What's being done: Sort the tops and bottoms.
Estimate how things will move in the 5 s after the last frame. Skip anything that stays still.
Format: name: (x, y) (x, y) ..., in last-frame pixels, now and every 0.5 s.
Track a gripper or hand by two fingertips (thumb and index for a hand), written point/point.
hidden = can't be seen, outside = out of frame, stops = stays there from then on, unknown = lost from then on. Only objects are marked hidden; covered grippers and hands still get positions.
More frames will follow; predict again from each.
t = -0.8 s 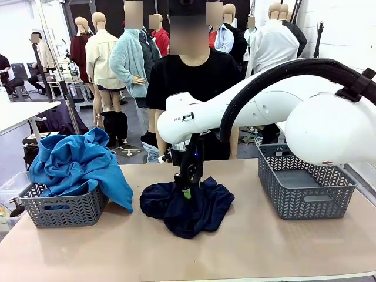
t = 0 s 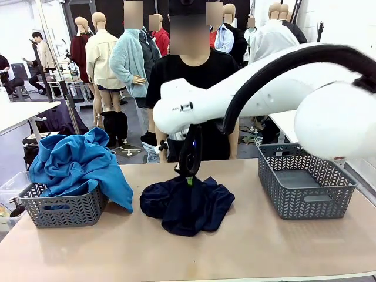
navy blue garment: (187, 204) (190, 169) (193, 134) (212, 112) (204, 114) (217, 113) (215, 113) (212, 113) (207, 113) (214, 111) (244, 99)
person's hand: outside outside outside outside outside (253, 80)/(267, 88) (264, 105)/(278, 115) (276, 129)/(290, 142) (275, 130)/(290, 142) (277, 129)/(291, 143) outside
robot's right gripper: (190, 188)/(190, 188) (216, 121)/(216, 122) (209, 66)/(209, 66) (209, 40)/(209, 41) (208, 47)/(208, 48) (208, 47)/(208, 48) (208, 47)/(208, 48) (208, 47)/(208, 48) (208, 47)/(208, 48) (208, 47)/(208, 48) (237, 23)/(237, 24)

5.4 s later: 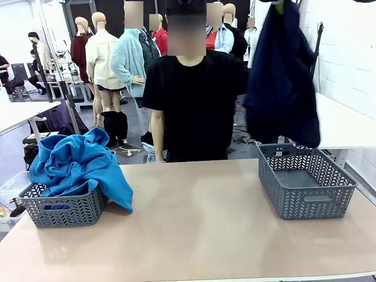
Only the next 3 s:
navy blue garment: (282, 84) (287, 115) (291, 145) (293, 166) (291, 172) (295, 175) (295, 175)
robot's right gripper: (283, 12)/(282, 13) (304, 60)/(303, 60) (312, 102)/(311, 102) (306, 138)/(305, 138) (309, 152)/(303, 153) (323, 134)/(302, 137) (328, 126)/(299, 130)

